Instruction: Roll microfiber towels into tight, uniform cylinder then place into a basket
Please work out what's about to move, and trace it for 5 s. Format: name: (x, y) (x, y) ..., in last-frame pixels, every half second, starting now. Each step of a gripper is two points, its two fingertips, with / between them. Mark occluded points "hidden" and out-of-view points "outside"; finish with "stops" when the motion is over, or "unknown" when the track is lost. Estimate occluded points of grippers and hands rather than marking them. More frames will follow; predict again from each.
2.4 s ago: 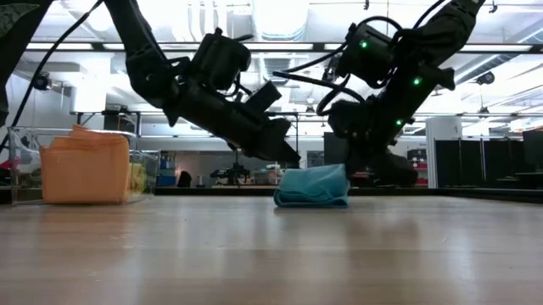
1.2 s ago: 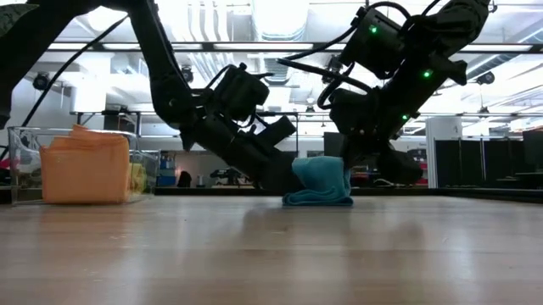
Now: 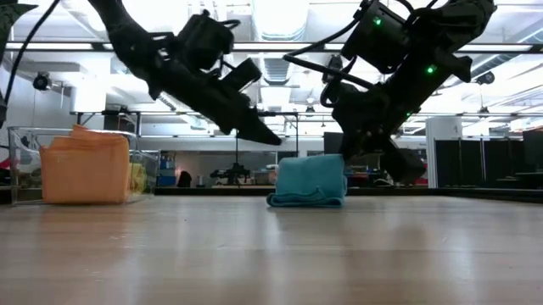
teal microfiber towel: (309, 181) (308, 180) (311, 179) (319, 178) (325, 177) (324, 177) stops
robot's left gripper: (284, 143)/(284, 143) (290, 150)/(290, 150) (310, 166)/(310, 166) (306, 167)/(306, 167) (311, 157)/(311, 157) (297, 161)/(297, 161) (293, 147)/(293, 147) (300, 176)/(300, 176) (302, 183)/(302, 183) (302, 187)/(302, 187) (301, 188)/(301, 188)
robot's right gripper: (338, 164)/(338, 164) (335, 160)/(335, 160) (334, 158)/(334, 158) (335, 155)/(335, 155) (336, 155)/(336, 155) (327, 159)/(327, 159) (335, 156)/(335, 156) (336, 158)/(336, 158) (333, 162)/(333, 162) (328, 160)/(328, 160) (335, 169)/(335, 169)

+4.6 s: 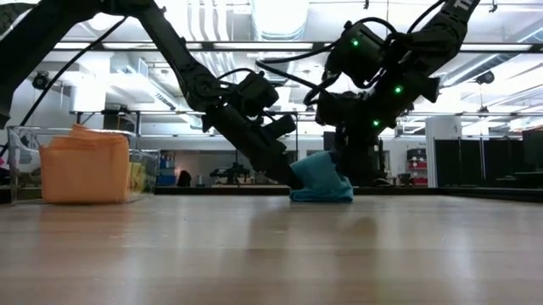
teal microfiber towel: (322, 178) (320, 179) (318, 179) (316, 179) (316, 179) (315, 180) (316, 181) (320, 182) (324, 183) (329, 184) (335, 186)
robot's left gripper: (302, 187)/(302, 188) (301, 189)/(301, 189) (286, 172)/(286, 172) (296, 148)/(296, 148) (312, 155)/(312, 155) (298, 168)/(298, 168) (301, 170)/(301, 170) (302, 181)/(302, 181) (306, 181)/(306, 181) (313, 176)/(313, 176) (305, 169)/(305, 169)
robot's right gripper: (329, 161)/(329, 161) (336, 169)/(336, 169) (336, 169)/(336, 169) (335, 170)/(335, 170) (335, 171)/(335, 171) (335, 171)/(335, 171) (336, 171)/(336, 171) (337, 172)/(334, 166) (343, 146)/(339, 129) (324, 144)/(324, 144) (335, 192)/(335, 192)

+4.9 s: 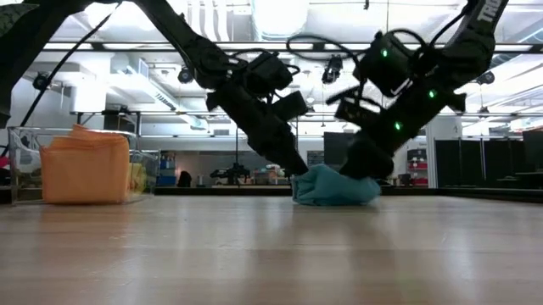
teal microfiber towel: (334, 186) (336, 186) (335, 185) (337, 189) (338, 191) (337, 186) (337, 187) (332, 187) (321, 187) stops
robot's left gripper: (313, 175)/(313, 175) (280, 91)/(280, 91) (242, 71)/(242, 71) (243, 72)/(243, 72) (243, 74)/(243, 74) (242, 75)/(242, 75) (243, 74)/(243, 74) (243, 74)/(243, 74) (242, 78)/(242, 78) stops
robot's right gripper: (331, 182)/(331, 182) (334, 190)/(334, 190) (313, 141)/(313, 141) (310, 188)/(310, 188) (310, 180)/(310, 180) (321, 154)/(321, 154) (327, 175)/(327, 175) (324, 202)/(324, 202) (308, 196)/(308, 196) (312, 190)/(312, 190) (305, 134)/(305, 134)

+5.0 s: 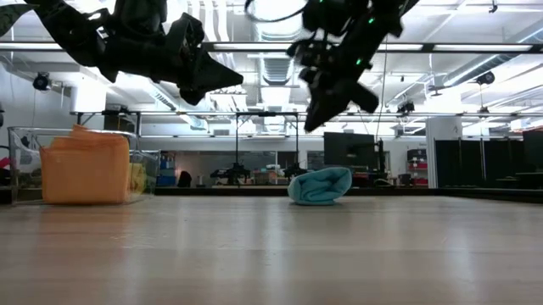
teal microfiber towel: (320, 186) (320, 186) (321, 186) (322, 186) (333, 187) (332, 173) (276, 105) (194, 90) (153, 117) (142, 135) (130, 154)
robot's left gripper: (243, 80)/(243, 80) (264, 129)/(265, 126) (282, 162)/(269, 176) (307, 179)/(293, 196) (322, 183)/(308, 201) (324, 187)/(323, 189) (287, 100)/(287, 101) (193, 66)/(193, 66) (141, 117)/(141, 117) (120, 138)/(120, 138) (116, 152)/(113, 155)
robot's right gripper: (305, 134)/(305, 134) (357, 114)/(357, 114) (374, 123)/(374, 123) (370, 121)/(370, 121) (368, 119)/(368, 119) (367, 119)/(367, 119) (366, 123)/(366, 123) (356, 138)/(356, 138) (357, 167)/(357, 167) (354, 162)/(354, 162) (347, 155)/(347, 155)

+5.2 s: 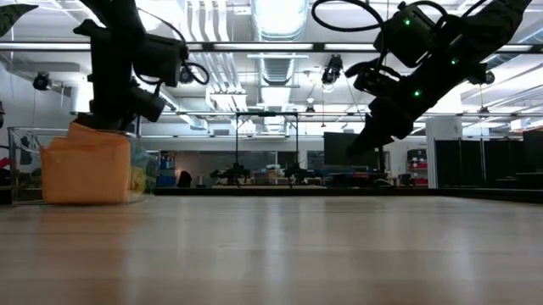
teal microfiber towel: (126, 161) (126, 160) (127, 159) (129, 159) (157, 161) hidden hidden hidden hidden hidden hidden
clear plastic basket: (83, 166) (83, 166) (83, 166) (85, 166) (118, 167) (148, 169) (175, 170) (197, 170) (197, 170) (191, 170) (185, 170)
folded orange towels: (85, 167) (85, 167) (85, 167) (87, 167) (114, 168) (147, 169) (180, 170) (206, 171) (206, 171) (199, 171) (192, 171)
yellow towel: (130, 179) (130, 179) (130, 179) (132, 179) (157, 182) hidden hidden hidden hidden hidden hidden
robot's left gripper: (117, 151)/(112, 157) (133, 116)/(128, 122) (153, 123)/(153, 124) (156, 155)/(156, 155) (182, 158)/(182, 158) (217, 159)/(217, 159) (230, 135)/(230, 135) (219, 92)/(219, 92) (261, 133)/(261, 133) (258, 153)/(258, 153) (246, 138)/(246, 138)
robot's right gripper: (347, 155)/(347, 155) (345, 153)/(345, 153) (346, 154)/(346, 154) (346, 154)/(346, 154) (345, 153)/(345, 153) (345, 153)/(345, 153) (346, 154)/(346, 154) (348, 156)/(348, 156) (346, 154)/(346, 154) (355, 165)/(355, 165) (355, 165)/(355, 165)

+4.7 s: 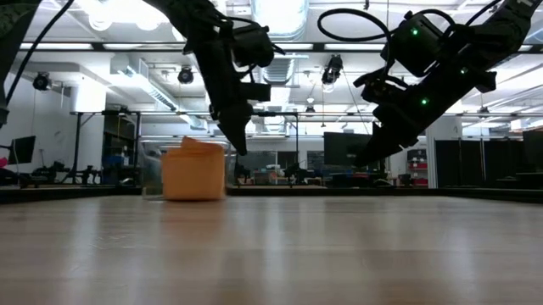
robot's left gripper: (246, 154)/(246, 154) (246, 103)/(246, 103) (179, 69)/(179, 69) (141, 81)/(141, 81) (139, 95)/(139, 95) (136, 97)/(136, 97) (136, 102)/(136, 102) stops
robot's right gripper: (356, 165)/(356, 165) (356, 165)/(356, 165) (357, 167)/(357, 167) (357, 168)/(357, 168) (379, 156)/(379, 156) (408, 89)/(408, 89) (431, 68)/(431, 68) (431, 86)/(431, 86) stops

